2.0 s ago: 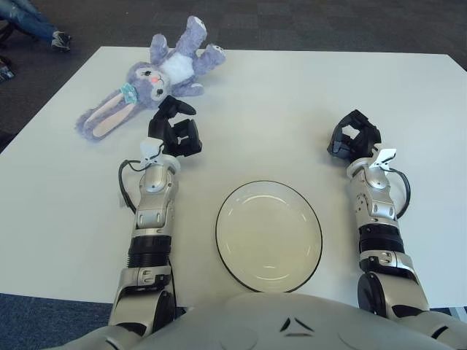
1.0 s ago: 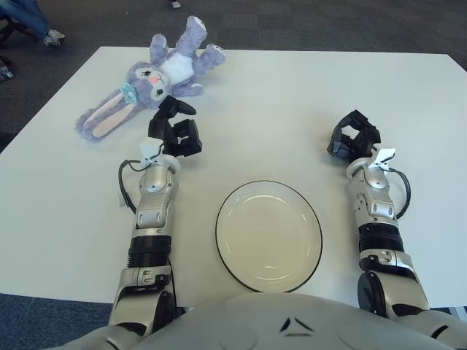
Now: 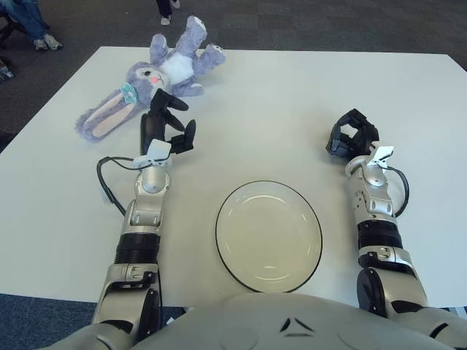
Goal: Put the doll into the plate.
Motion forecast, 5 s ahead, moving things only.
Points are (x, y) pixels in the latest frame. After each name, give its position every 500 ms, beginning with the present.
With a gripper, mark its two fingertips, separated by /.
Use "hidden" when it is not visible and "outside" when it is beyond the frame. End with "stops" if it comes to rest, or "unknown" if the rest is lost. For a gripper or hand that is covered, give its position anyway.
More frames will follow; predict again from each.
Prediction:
left gripper: (193, 120)/(188, 108) (196, 122)/(176, 89) (190, 117)/(160, 75) (185, 113)/(145, 62) (182, 110)/(138, 54) (180, 106)/(134, 47) (180, 106)/(135, 47) (179, 107)/(136, 49) (177, 107)/(137, 49) (175, 108)/(138, 49) (173, 108)/(136, 49)

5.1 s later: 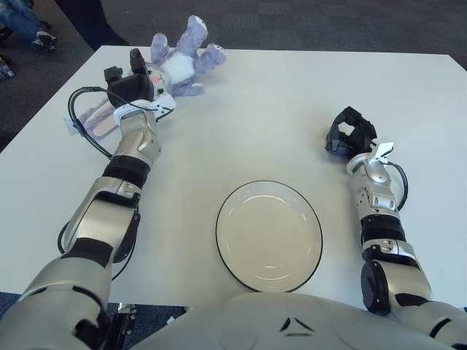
purple plush rabbit doll: (158, 79) (158, 79) (158, 79) (158, 79) (158, 79) (161, 79) (163, 80) (163, 80) (163, 81) (167, 84) (170, 86)
left gripper: (172, 108)/(136, 50) (171, 109)/(136, 54) (172, 112)/(138, 59) (173, 114)/(141, 64) (175, 114)/(144, 65) (177, 114)/(150, 69) (178, 113)/(153, 72) (178, 112)/(153, 72) (180, 110)/(154, 73) (185, 110)/(163, 78) (190, 109)/(172, 83)

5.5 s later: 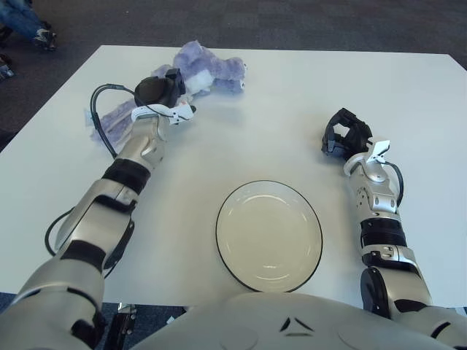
left gripper: (195, 109)/(182, 87) (201, 116)/(191, 98) (199, 110)/(186, 87) (196, 105)/(181, 76) (192, 104)/(173, 60) (187, 108)/(167, 57) (183, 110)/(163, 58) (182, 110)/(161, 60) (184, 111)/(164, 63) (187, 112)/(167, 70) (189, 112)/(170, 72)

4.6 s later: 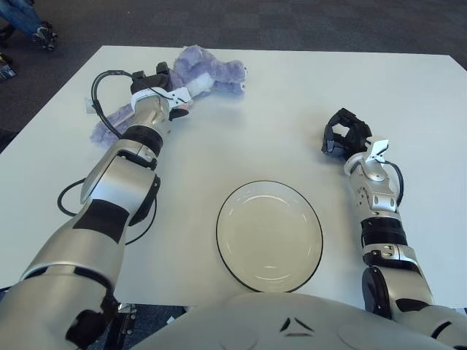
purple plush rabbit doll: (175, 92) (176, 91) (181, 90) (181, 92) (181, 93) (181, 94) (181, 95) (182, 95) (184, 95) (187, 95) (195, 96)
left gripper: (188, 112)/(168, 71) (190, 112)/(171, 72) (196, 109)/(175, 73) (197, 108)/(176, 74) (197, 107)/(176, 76) (197, 108)/(177, 77) (197, 109)/(177, 78) (198, 109)/(179, 78) (199, 110)/(180, 79) (201, 110)/(184, 79) (206, 111)/(192, 80)
right gripper: (328, 125)/(328, 125) (328, 125)/(328, 125) (328, 125)/(328, 125) (328, 125)/(328, 125) (327, 125)/(327, 125) (327, 125)/(327, 125) (327, 125)/(327, 125) (326, 124)/(326, 123) (324, 122)/(325, 121) (322, 117)/(323, 116) (319, 106)/(320, 105)

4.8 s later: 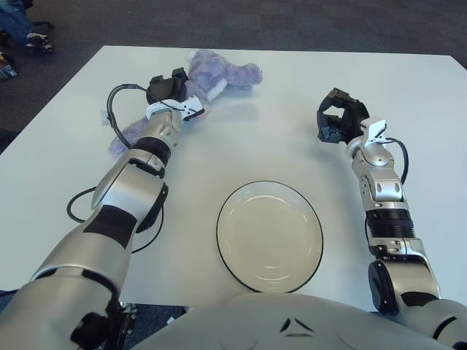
purple plush rabbit doll: (190, 96) (203, 98) (217, 101) (225, 105) (235, 108) (240, 110) (242, 112) (243, 114) (244, 114) (246, 113) (247, 111)
left gripper: (204, 110)/(188, 79) (209, 112)/(200, 81) (218, 114)/(216, 85) (224, 118)/(225, 89) (231, 123)/(234, 94) (235, 126)/(238, 96) (236, 128)/(240, 98) (238, 129)/(242, 99) (239, 129)/(244, 99) stops
right gripper: (320, 111)/(320, 110) (317, 99)/(320, 98) (301, 99)/(308, 95) (295, 107)/(303, 96) (287, 120)/(295, 94) (283, 126)/(292, 95) (282, 129)/(290, 93) (287, 129)/(294, 100) (292, 127)/(297, 103) (294, 126)/(299, 103) (296, 123)/(300, 100)

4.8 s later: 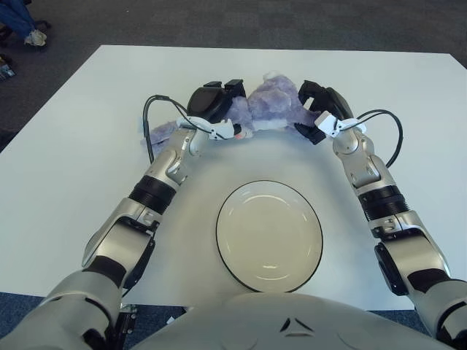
purple plush rabbit doll: (246, 112) (247, 109) (247, 106) (246, 102) (245, 103) (245, 113) (245, 125) (246, 138) (247, 150) (247, 155) (248, 157)
left gripper: (241, 128)/(245, 98) (242, 125)/(247, 94) (241, 123)/(245, 90) (238, 121)/(241, 87) (235, 124)/(240, 87) (232, 136)/(240, 97) (229, 150)/(239, 110) (227, 166)/(239, 124) (225, 176)/(240, 134) (224, 178)/(239, 137) (219, 175)/(235, 135)
right gripper: (295, 124)/(299, 101) (298, 122)/(302, 99) (304, 118)/(309, 97) (306, 117)/(311, 98) (311, 123)/(316, 105) (315, 134)/(320, 116) (320, 146)/(323, 128) (325, 159)/(328, 141) (330, 176)/(331, 159) (336, 191)/(336, 177) (341, 193)/(339, 180)

